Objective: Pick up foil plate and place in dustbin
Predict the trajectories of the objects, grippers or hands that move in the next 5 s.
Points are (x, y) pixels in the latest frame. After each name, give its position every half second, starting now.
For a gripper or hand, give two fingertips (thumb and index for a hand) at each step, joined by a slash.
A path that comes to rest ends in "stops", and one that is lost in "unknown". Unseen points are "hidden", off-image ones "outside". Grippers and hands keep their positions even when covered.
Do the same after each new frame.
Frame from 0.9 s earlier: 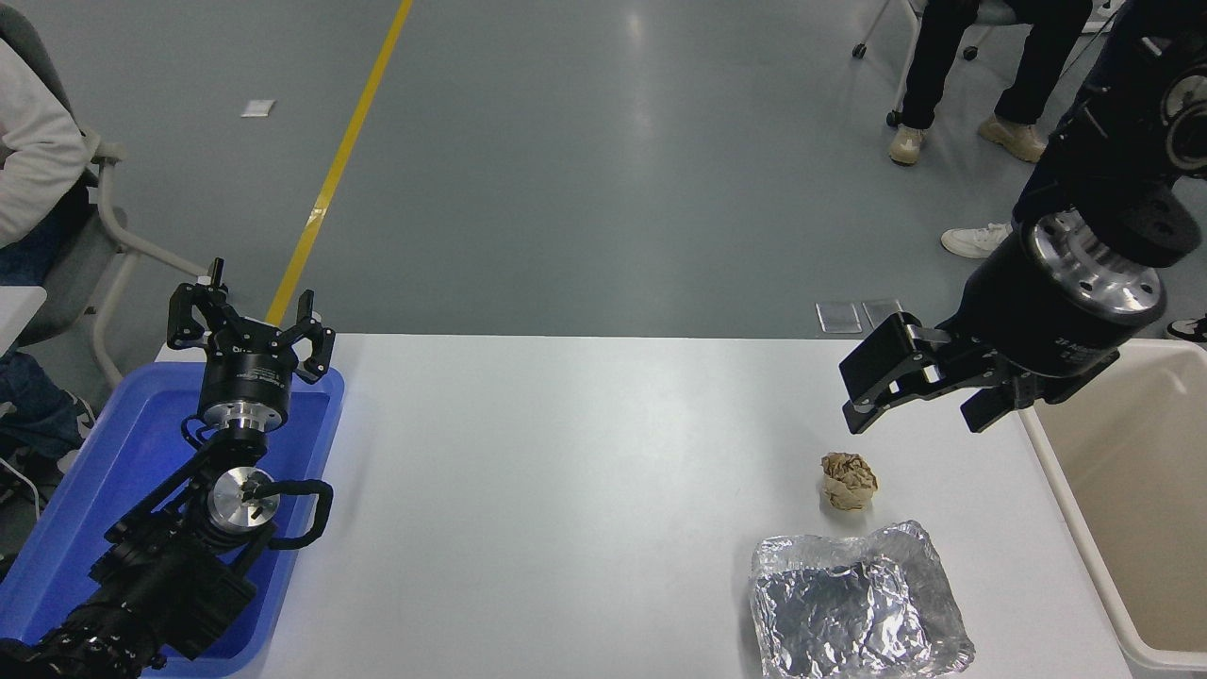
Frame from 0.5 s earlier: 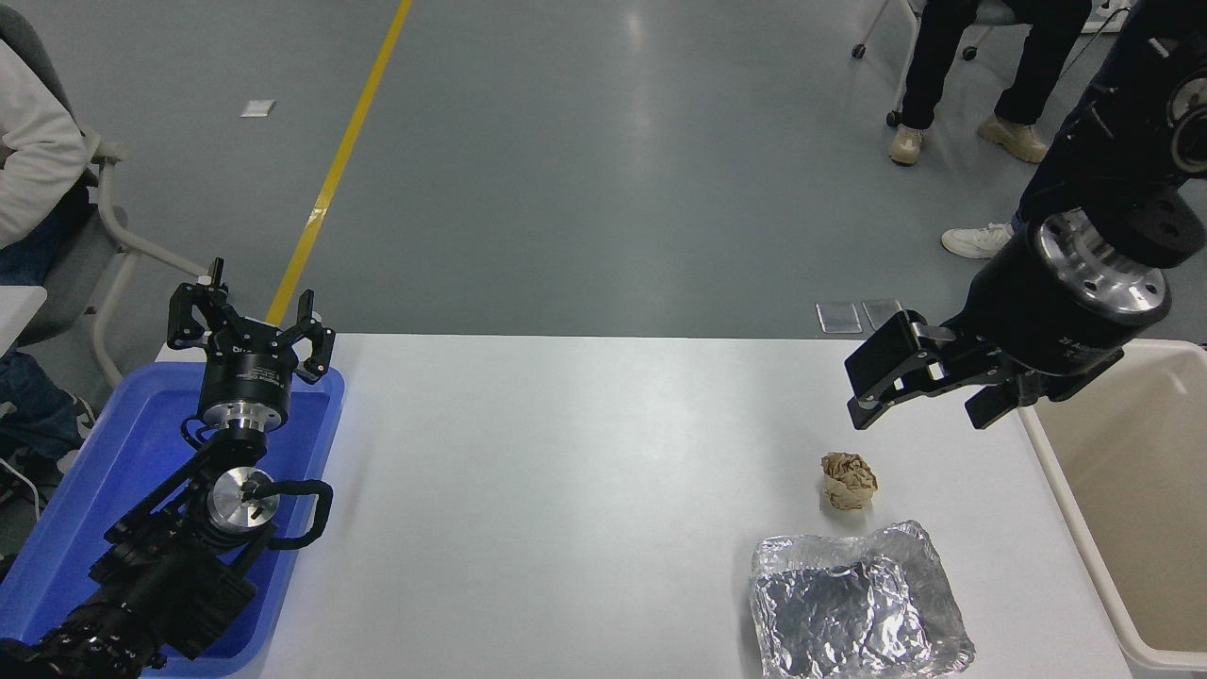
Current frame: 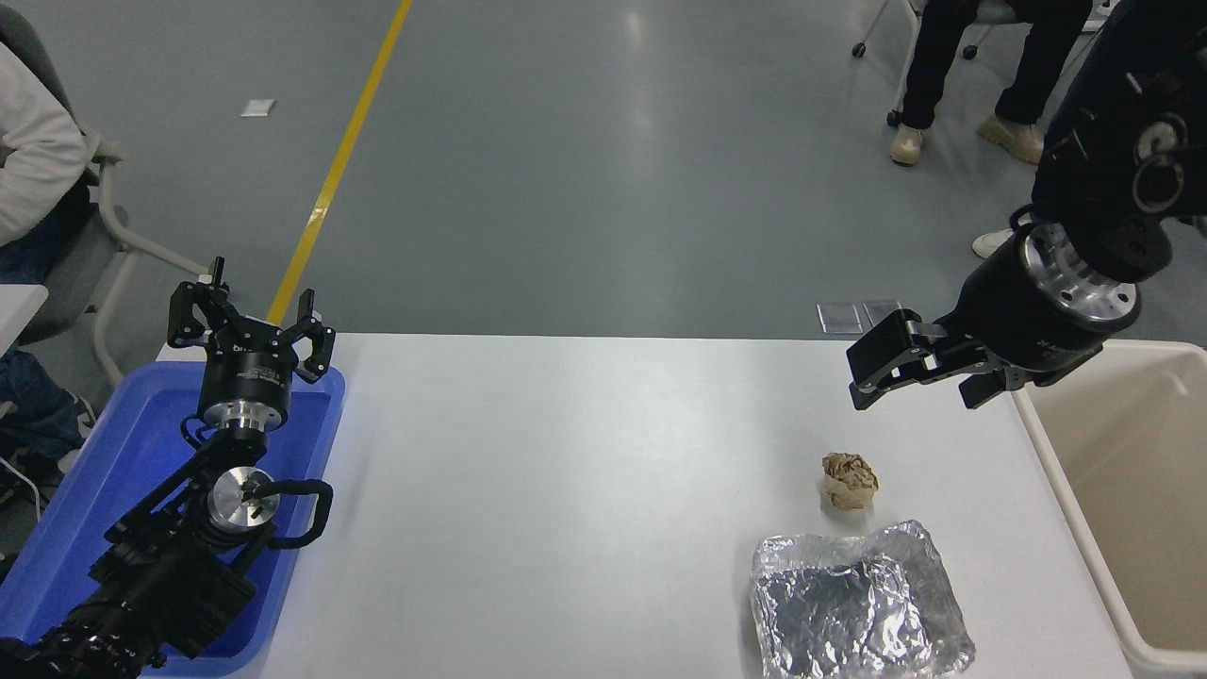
crumpled foil plate: (858, 604) (858, 604) (858, 604) (858, 604) (863, 603) (881, 595) (940, 545) (1042, 447) (1099, 415) (1193, 420) (1198, 444)
human hand on the right: outside outside outside (972, 23)/(975, 34) (962, 38)/(964, 47) (954, 48)/(957, 58) (947, 64)/(949, 74) (958, 75)/(960, 88) (975, 49)/(975, 64) (1000, 27)/(998, 44) (1007, 23)/(1005, 40)
robot's right gripper: (871, 401)/(972, 401) (946, 488)/(1034, 498) (951, 568)/(1029, 578) (914, 587)/(985, 593) (934, 602)/(934, 602) (938, 594)/(938, 594) (1014, 533)/(1014, 533) (1147, 417)/(1147, 417) outside outside outside

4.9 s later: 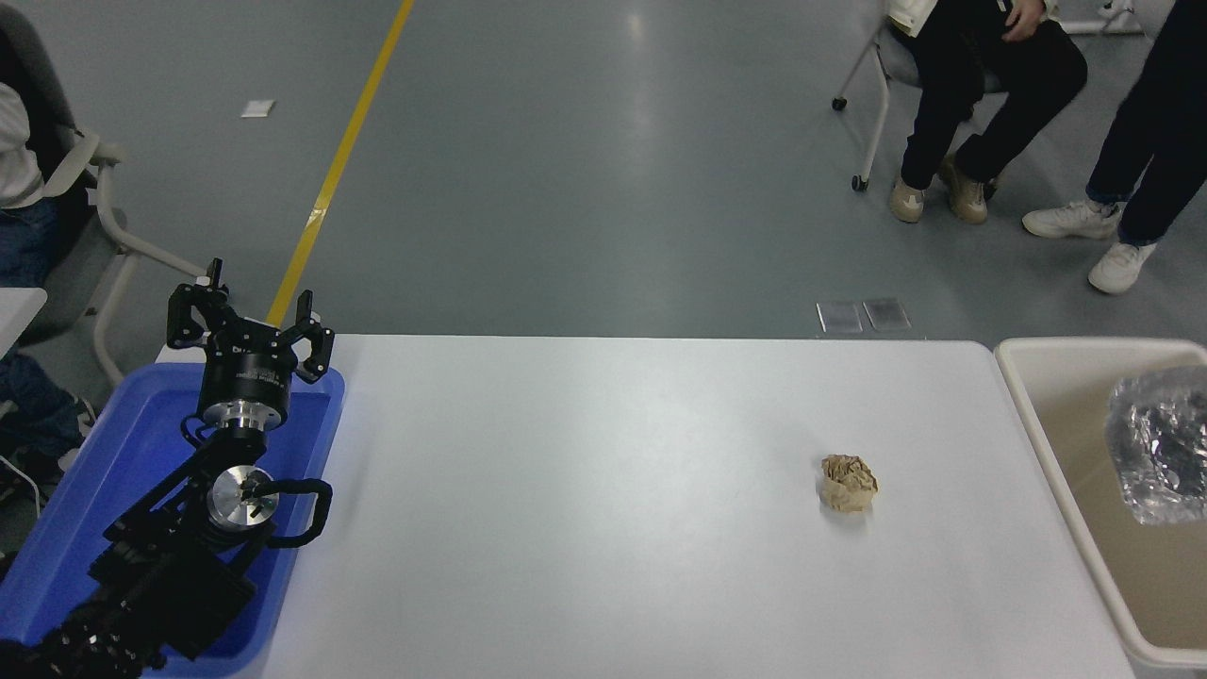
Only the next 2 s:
crumpled foil plate: (1205, 441) (1170, 454) hidden hidden hidden
human hand on the right: (1007, 23)/(1005, 40) outside outside (1037, 28)/(1064, 45) (1048, 34)/(1067, 45)
robot's right gripper: outside outside outside (1057, 449)/(1144, 450) (922, 453)/(1012, 453)

